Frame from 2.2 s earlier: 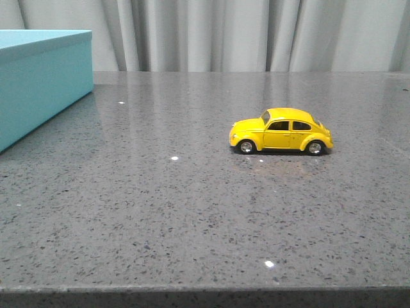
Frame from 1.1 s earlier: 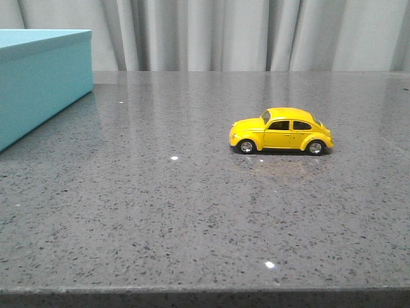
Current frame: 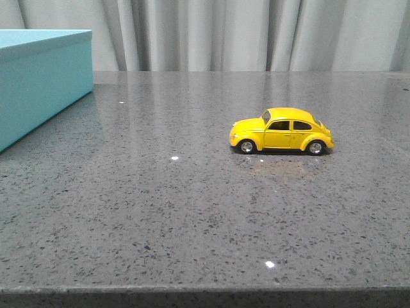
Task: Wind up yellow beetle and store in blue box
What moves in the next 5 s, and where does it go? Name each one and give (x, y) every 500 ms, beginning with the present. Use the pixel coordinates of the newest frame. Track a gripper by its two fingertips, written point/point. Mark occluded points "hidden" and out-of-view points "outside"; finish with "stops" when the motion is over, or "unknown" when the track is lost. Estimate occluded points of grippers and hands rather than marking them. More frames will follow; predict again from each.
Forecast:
yellow toy beetle car: (281, 132) (281, 132) (281, 132) (281, 132) (280, 132) (279, 132) (278, 132) (313, 130) (323, 128) (294, 126) (265, 124)
right black gripper: outside outside outside (318, 62)/(373, 67) (290, 92)/(346, 95) (263, 123)/(318, 123) (261, 123)/(317, 123) (297, 121)/(353, 120) (319, 119)/(374, 119) outside outside

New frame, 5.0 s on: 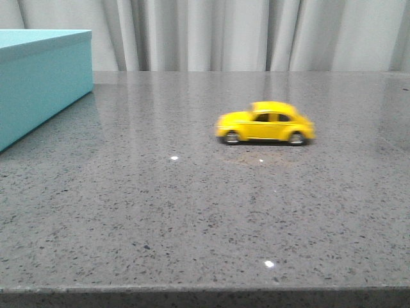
yellow toy beetle car: (265, 124) (119, 121) (82, 121) (81, 121) (81, 121) (81, 121) (82, 121) hidden hidden hidden hidden
left black gripper: outside outside outside outside (84, 74)/(83, 52) (94, 115)/(96, 92) (94, 129)/(98, 110) outside outside outside outside

